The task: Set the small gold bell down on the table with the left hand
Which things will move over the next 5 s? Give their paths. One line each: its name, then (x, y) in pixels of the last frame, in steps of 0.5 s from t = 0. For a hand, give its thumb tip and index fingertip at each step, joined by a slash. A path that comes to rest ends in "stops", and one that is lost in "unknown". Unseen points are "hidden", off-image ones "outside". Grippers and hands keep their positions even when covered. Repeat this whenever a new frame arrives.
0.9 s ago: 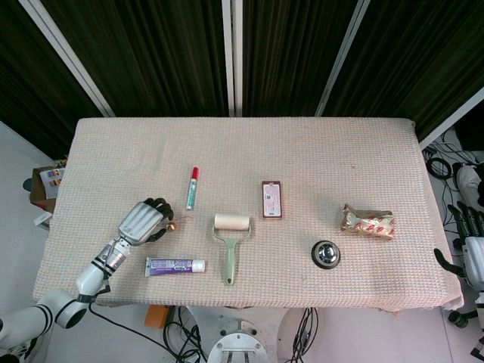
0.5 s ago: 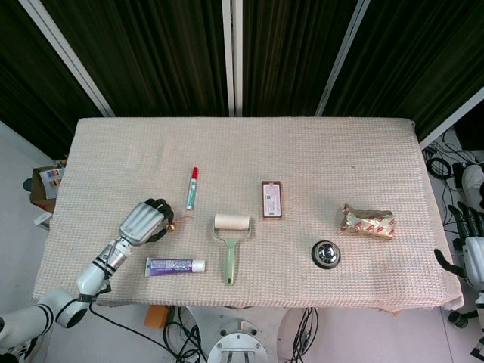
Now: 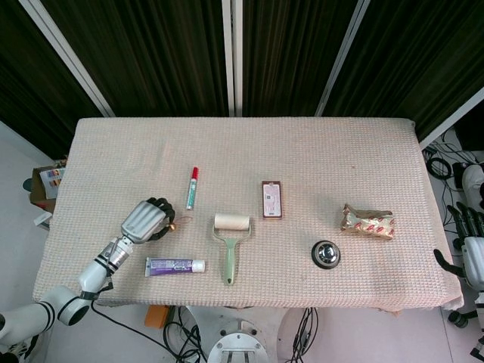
small gold bell: (172, 226) (172, 226) (172, 226) (171, 226) (171, 224) (170, 217) (168, 207) (164, 217) (162, 221) stops
left robot hand: (168, 228)/(171, 222) (169, 228)/(171, 222) (169, 228)/(171, 223) (169, 228)/(171, 223) (169, 226)/(171, 221) (168, 219)/(170, 213) (165, 210)/(166, 204) (162, 219)/(163, 213) (160, 224)/(162, 217) (160, 225)/(164, 216) (143, 225)/(152, 193)

